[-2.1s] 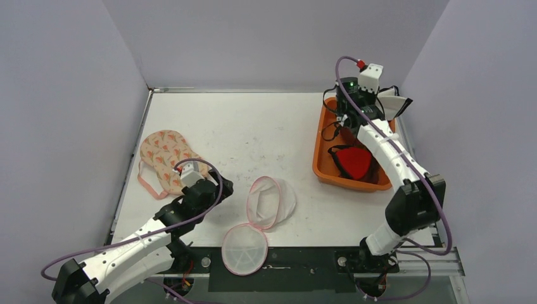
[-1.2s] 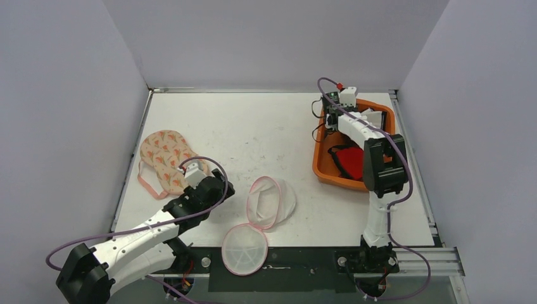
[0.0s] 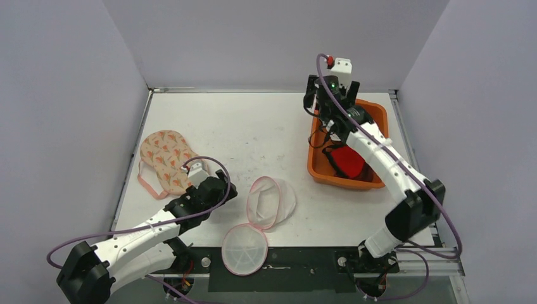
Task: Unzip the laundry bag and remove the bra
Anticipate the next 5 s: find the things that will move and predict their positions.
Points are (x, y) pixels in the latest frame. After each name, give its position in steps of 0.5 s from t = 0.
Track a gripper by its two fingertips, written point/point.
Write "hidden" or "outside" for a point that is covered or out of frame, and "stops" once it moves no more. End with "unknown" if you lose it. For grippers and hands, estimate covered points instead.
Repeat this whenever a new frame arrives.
pink-rimmed white mesh laundry bag: (258, 224) (258, 224) (258, 224) (267, 217) (269, 207) (258, 186) (251, 179) (252, 185) (255, 185) (261, 185) (266, 185)
robot's left gripper: (214, 196)/(234, 186) (217, 201)/(236, 194) (221, 221)/(241, 217) (226, 226)/(245, 223) (238, 230)/(239, 230) (223, 160)/(225, 160) (217, 182)/(218, 182) (222, 184)/(223, 185) (230, 187)/(231, 187) (235, 184)/(237, 184) (238, 185)/(239, 185)
robot's right gripper: (313, 97)/(341, 101) (259, 180)/(280, 168) (270, 186)/(279, 182) (290, 180)/(293, 180) (292, 181)/(294, 180) (281, 176)/(283, 176) (282, 182)/(288, 182) (280, 173)/(300, 171) (270, 182)/(286, 170) (248, 214)/(264, 190) (232, 215)/(245, 195)

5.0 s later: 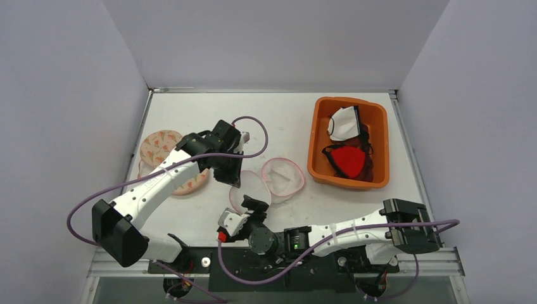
pink-rimmed white mesh laundry bag: (267, 185) (267, 185) (267, 185) (270, 181) (282, 180) (281, 183) (274, 183) (273, 185) (272, 187) (270, 189) (259, 189)
robot's left gripper: (238, 185)/(239, 185) (237, 184)/(238, 185) (227, 175)/(247, 177) (214, 170)/(237, 169) (226, 184)/(245, 179) (233, 182)/(252, 179) (212, 176)/(231, 171) (229, 189)/(248, 186) (241, 185)/(259, 183) (225, 179)/(242, 175) (222, 182)/(241, 178)
robot's right gripper: (231, 215)/(244, 195) (236, 205)/(237, 202) (238, 204)/(240, 201) (257, 174)/(259, 173) (284, 172)/(286, 171) (283, 179)/(284, 179) (261, 177)/(263, 177) (274, 177)/(276, 177) (282, 177)/(283, 177) (265, 185)/(265, 184) (261, 172)/(262, 171)

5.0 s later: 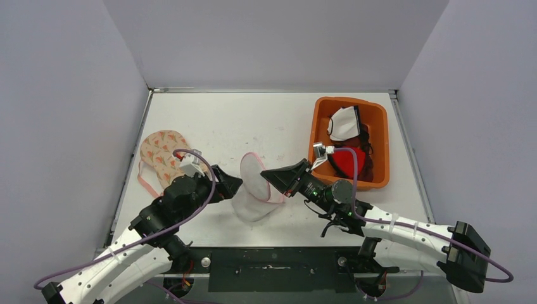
pink-rimmed white mesh laundry bag: (258, 189) (256, 196) (257, 197) (258, 199) (259, 200) (260, 200) (256, 199) (249, 197) (255, 184) (260, 199) (258, 202)
robot's left gripper: (223, 183)/(241, 180) (225, 191)/(244, 188) (226, 193)/(245, 190) (228, 194)/(247, 190) (230, 195)/(249, 191) (236, 202)/(254, 198) (244, 202)/(251, 200) (241, 199)/(243, 198) (250, 181)/(251, 181) (254, 195)/(256, 195) (244, 205)/(246, 204)
robot's right gripper: (262, 172)/(262, 172) (266, 183)/(267, 182) (270, 182)/(272, 182) (277, 186)/(283, 186) (273, 189)/(290, 186) (276, 198)/(292, 194) (278, 196)/(293, 192) (275, 196)/(291, 193) (288, 174)/(304, 168) (293, 180)/(311, 174) (281, 197)/(297, 193)

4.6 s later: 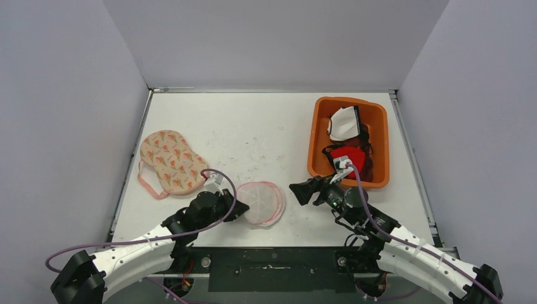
pink-rimmed white mesh laundry bag: (261, 204) (257, 202) (257, 200) (256, 199) (257, 199) (259, 198) (260, 198) (277, 194) (293, 189) (285, 186) (268, 186)
robot's left gripper: (247, 206)/(248, 206) (244, 205)/(245, 205) (235, 209)/(243, 207) (231, 207)/(242, 205) (231, 208)/(241, 206) (233, 208)/(243, 206) (232, 208)/(243, 206) (229, 208)/(243, 206) (228, 206)/(244, 203) (218, 193)/(234, 189) (209, 190)/(226, 184)
robot's right gripper: (290, 185)/(308, 180) (278, 201)/(295, 196) (266, 191)/(282, 186) (267, 191)/(286, 186) (259, 187)/(271, 183) (263, 194)/(274, 191) (268, 191)/(271, 190) (280, 191)/(282, 190) (293, 185)/(294, 185) (278, 186)/(280, 186) (268, 184)/(270, 183)

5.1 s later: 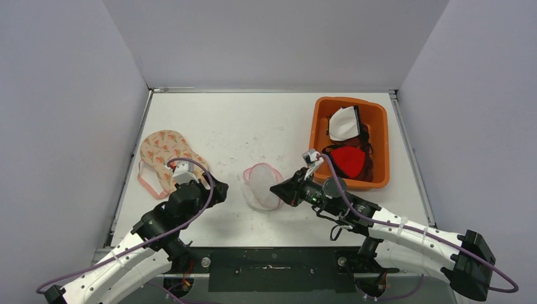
pink-rimmed white mesh laundry bag: (263, 186) (259, 189) (259, 187) (260, 184) (261, 182) (261, 182) (261, 182) (258, 176) (259, 153) (262, 126) (261, 126)
robot's left gripper: (209, 190)/(226, 185) (216, 193)/(233, 189) (216, 199)/(233, 194) (219, 199)/(235, 195) (223, 196)/(239, 193) (225, 195)/(241, 192) (226, 195)/(241, 192) (225, 195)/(241, 191) (220, 198)/(236, 194) (200, 194)/(219, 185) (190, 194)/(211, 181)
robot's right gripper: (271, 187)/(273, 186) (272, 187)/(274, 186) (263, 192)/(264, 191) (261, 183)/(262, 182) (270, 178)/(282, 176) (262, 176)/(272, 171) (268, 188)/(277, 184) (263, 183)/(275, 179) (260, 152)/(272, 151) (262, 130)/(277, 130) (238, 139)/(259, 136)

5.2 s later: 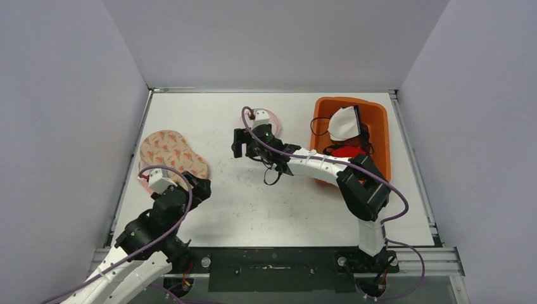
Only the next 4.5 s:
peach patterned laundry bag: (172, 163) (172, 163) (171, 164) (199, 166) (236, 176) (244, 196) (239, 208) (238, 208) (233, 205) (229, 195)
robot's left gripper: (187, 193)/(208, 180) (175, 193)/(195, 178) (173, 194)/(193, 180) (177, 194)/(198, 181) (202, 203)/(222, 192) (214, 206)/(232, 196) (219, 207)/(240, 200) (234, 220)/(257, 221) (227, 225)/(246, 223) (211, 204)/(233, 200)
robot's right gripper: (233, 147)/(254, 143) (209, 169)/(225, 168) (192, 177)/(201, 177) (224, 175)/(225, 175) (261, 185)/(262, 184) (270, 227)/(276, 223) (262, 204)/(282, 194) (258, 192)/(278, 185) (263, 201)/(275, 197) (269, 228)/(285, 216)

